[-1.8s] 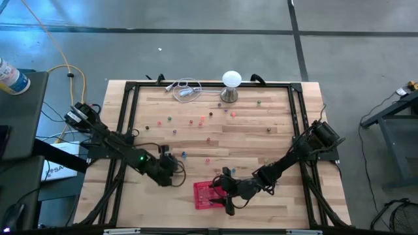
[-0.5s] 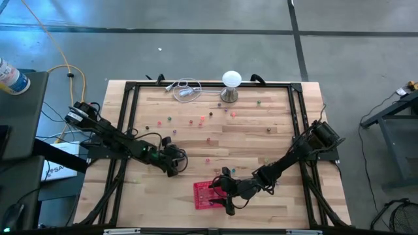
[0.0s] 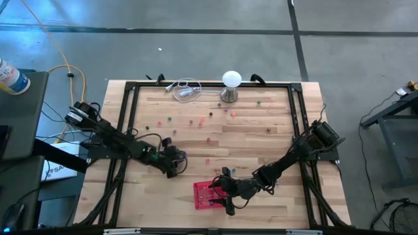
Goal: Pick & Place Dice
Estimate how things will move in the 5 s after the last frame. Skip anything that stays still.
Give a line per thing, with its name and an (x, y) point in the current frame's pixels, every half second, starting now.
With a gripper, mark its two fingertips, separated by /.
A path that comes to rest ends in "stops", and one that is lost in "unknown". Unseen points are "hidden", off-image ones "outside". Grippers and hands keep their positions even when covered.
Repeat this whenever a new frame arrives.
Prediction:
light blue die: hidden hidden hidden hidden hidden (182, 172) (187, 187) (195, 208) (204, 201) (208, 197) (209, 196)
robot's left gripper: (183, 153)/(184, 160) (183, 154)/(184, 161) (185, 155)/(186, 161) (182, 161)/(183, 166) (178, 163)/(179, 165) (179, 166)/(180, 168) (186, 190)/(186, 192) (196, 207)/(195, 210) (206, 199)/(205, 201) (208, 196)/(208, 202) (210, 196)/(210, 202)
robot's right gripper: (209, 201)/(208, 189) (209, 201)/(209, 188) (209, 201)/(209, 188) (209, 202)/(208, 189) (208, 207)/(206, 195) (217, 225)/(211, 210) (212, 211)/(210, 196) (211, 208)/(210, 194) (211, 211)/(210, 196) (215, 217)/(213, 202) (218, 217)/(215, 203)

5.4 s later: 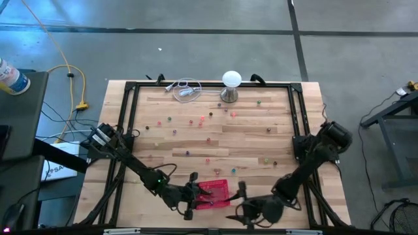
robot's left gripper: (211, 196)/(211, 203) (209, 196)/(208, 203) (208, 180)/(208, 187) (209, 178)/(209, 185) (208, 181)/(207, 188) (207, 182)/(207, 189) (207, 182)/(207, 189) (207, 182)/(207, 189) (206, 186)/(205, 192) (204, 190)/(203, 196) (202, 193)/(201, 200)
robot's right gripper: (227, 217)/(225, 203) (245, 199)/(247, 187) (241, 178)/(245, 168) (240, 175)/(245, 166) (239, 177)/(242, 167) (234, 176)/(236, 166) (233, 175)/(235, 166) (234, 170)/(234, 168) (227, 171)/(227, 170) (216, 191)/(216, 189) (215, 200)/(213, 187)

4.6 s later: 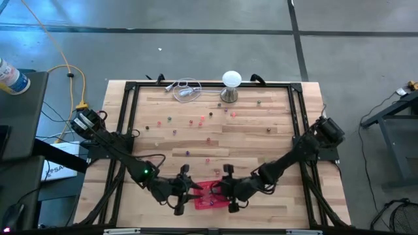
robot's right gripper: (214, 194)/(213, 188) (215, 201)/(213, 188) (244, 195)/(244, 185) (265, 169)/(268, 160) (267, 164)/(269, 156) (267, 162)/(269, 155) (266, 164)/(268, 156) (265, 163)/(266, 159) (257, 163)/(257, 162) (233, 190)/(233, 189) (222, 195)/(222, 192)

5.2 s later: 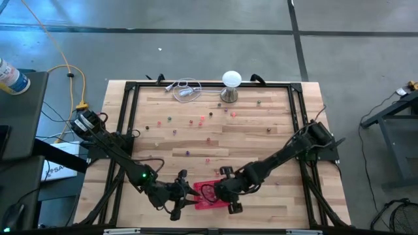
robot's left gripper: (200, 197)/(199, 203) (206, 192)/(205, 198) (212, 191)/(212, 198) (209, 198)/(208, 205) (181, 182)/(181, 188) (145, 162)/(150, 164) (147, 153)/(151, 156) (145, 155)/(148, 159) (145, 151)/(152, 157) (144, 155)/(152, 161) (148, 155)/(155, 161)
robot's right gripper: (222, 198)/(221, 192) (218, 200)/(216, 191) (214, 197)/(212, 188) (214, 197)/(212, 189) (215, 201)/(213, 192) (216, 206)/(214, 197) stops

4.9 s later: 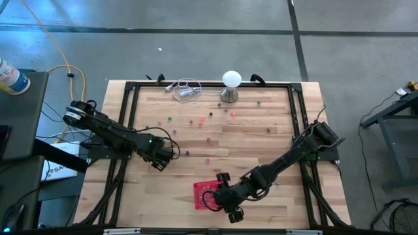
robot's left gripper: (147, 155)/(154, 161) (149, 154)/(155, 161) (149, 155)/(156, 162) (150, 155)/(156, 162) (155, 158)/(158, 161) (166, 159)/(167, 161) (197, 190)/(196, 192) (207, 197)/(207, 201) (207, 194)/(207, 202) (159, 181)/(163, 188) (142, 180)/(147, 186)
robot's right gripper: (218, 208)/(215, 199) (218, 208)/(215, 199) (217, 209)/(215, 199) (216, 209)/(214, 200) (216, 209)/(214, 200) (216, 209)/(214, 200) (219, 205)/(218, 196) (223, 201)/(222, 192) (223, 201)/(222, 192) stops

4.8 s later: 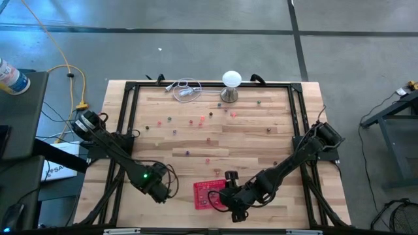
robot's left gripper: (147, 181)/(151, 187) (134, 179)/(138, 184) (132, 178)/(136, 183) (132, 178)/(137, 183) (132, 180)/(136, 185) (132, 182)/(136, 187) (135, 182)/(138, 185) (138, 182)/(140, 184) (144, 183)/(145, 185) (185, 199)/(184, 201) (207, 201)/(207, 204)
robot's right gripper: (222, 203)/(221, 194) (222, 205)/(221, 195) (222, 205)/(221, 196) (222, 205)/(221, 196) (223, 206)/(221, 197) (222, 206)/(221, 197) (222, 207)/(220, 197) (222, 207)/(220, 197) (219, 215)/(217, 205) (219, 214)/(216, 204) (215, 211)/(213, 202)

